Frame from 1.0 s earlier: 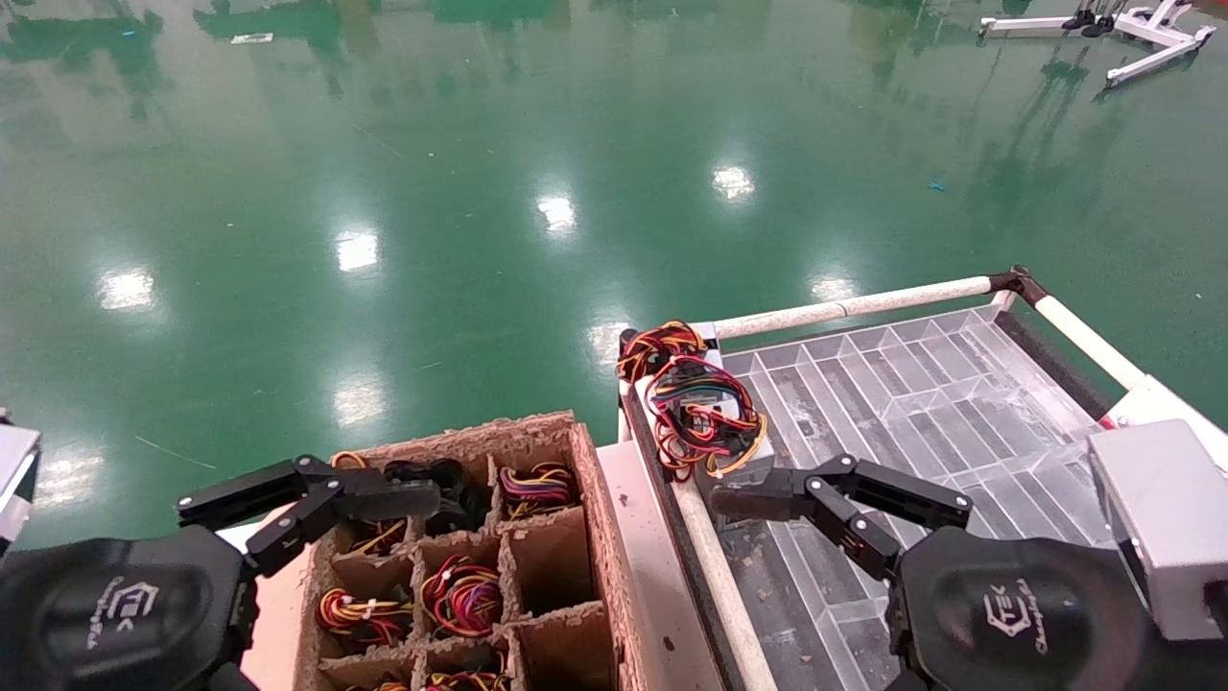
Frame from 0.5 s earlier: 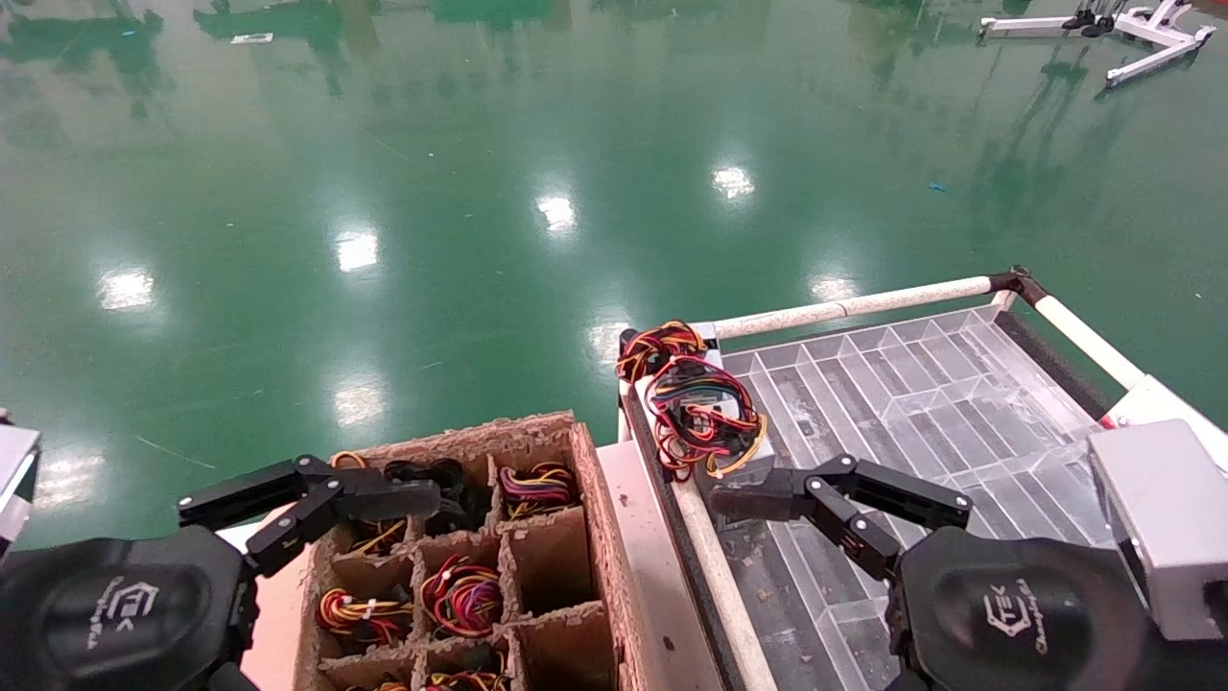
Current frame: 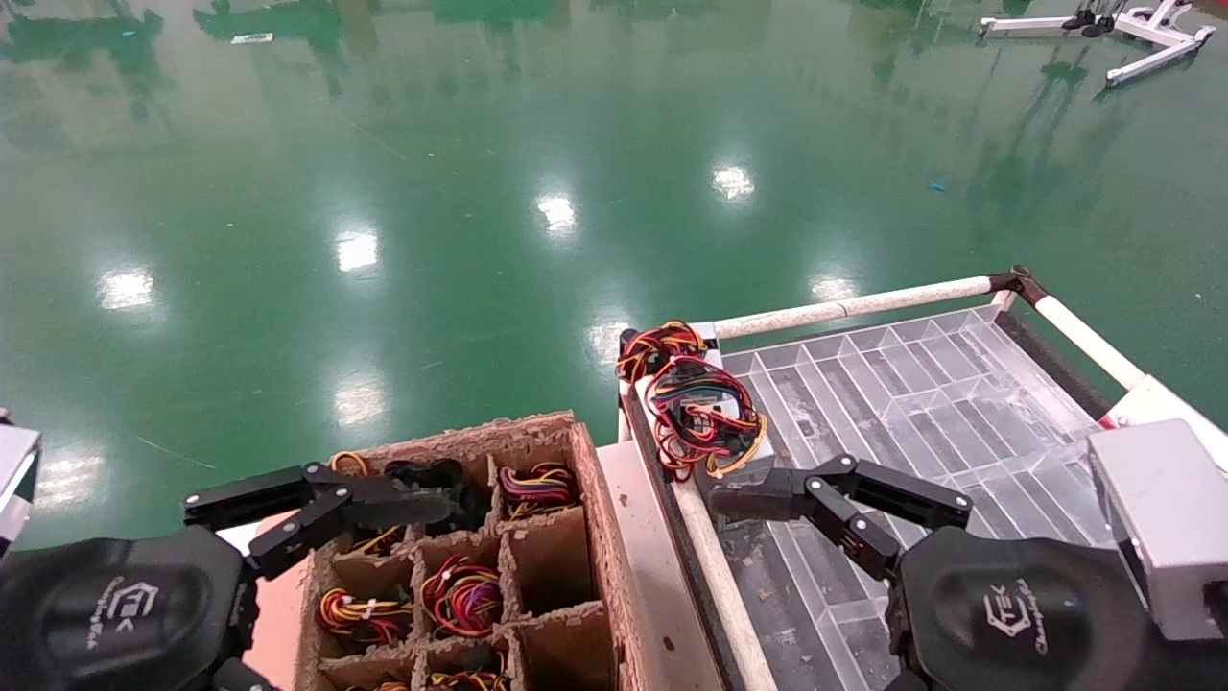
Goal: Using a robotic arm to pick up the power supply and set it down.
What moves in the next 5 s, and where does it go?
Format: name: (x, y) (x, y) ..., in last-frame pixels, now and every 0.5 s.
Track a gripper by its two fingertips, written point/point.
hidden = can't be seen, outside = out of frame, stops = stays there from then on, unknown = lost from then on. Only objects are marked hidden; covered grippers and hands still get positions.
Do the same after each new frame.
grey power supply with colored wires: (543, 514) (543, 514) (543, 514) (543, 514) (543, 514) (543, 514) (543, 514) (540, 500) (561, 440) (696, 357) (832, 273)
robot's left gripper: outside/(441, 500) (458, 662)/(458, 523) (472, 613)/(471, 560) (474, 591)/(474, 579) (474, 591)/(474, 580) (474, 591)/(474, 580) (474, 593)/(474, 578) (471, 621)/(470, 554) (455, 671)/(455, 518) outside/(439, 498) outside/(437, 495)
robot's right gripper: outside/(726, 539) (666, 609)/(681, 479) (593, 572)/(597, 466) (558, 548)/(553, 459) (541, 520)/(538, 453) (531, 512)/(530, 481) (532, 508)/(532, 501) (525, 469)/(525, 465) (525, 342)/(525, 337) (625, 186)/(626, 180) (834, 69)/(836, 63)

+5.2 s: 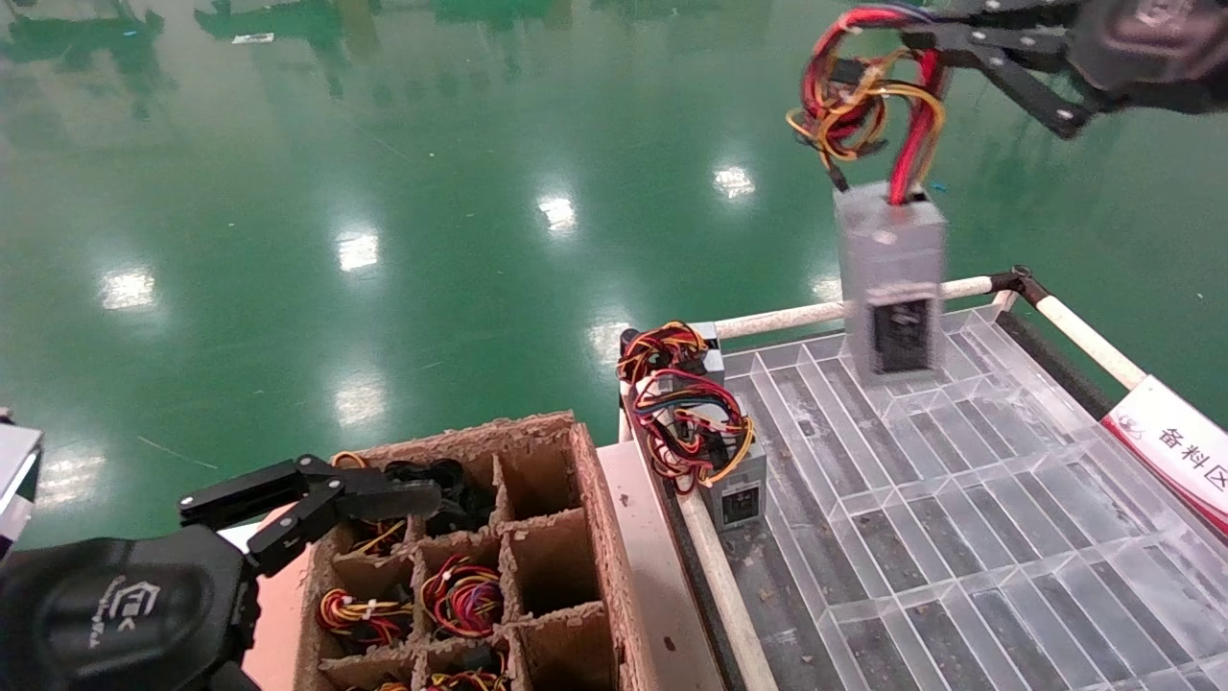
grey power supply with colored wires: (886, 240) (871, 349) (855, 458) (798, 523) (776, 537) (768, 541) (770, 537) (765, 527) stops
robot's right gripper: (895, 75)/(898, 69) (928, 235)/(929, 229) (888, 358)/(888, 352) (815, 415)/(815, 410) (764, 440)/(763, 436) (775, 454)/(775, 449) (778, 445)/(778, 441) (771, 448)/(771, 443) (771, 451)/(770, 440) (773, 434)/(769, 391) (751, 444)/(748, 359)

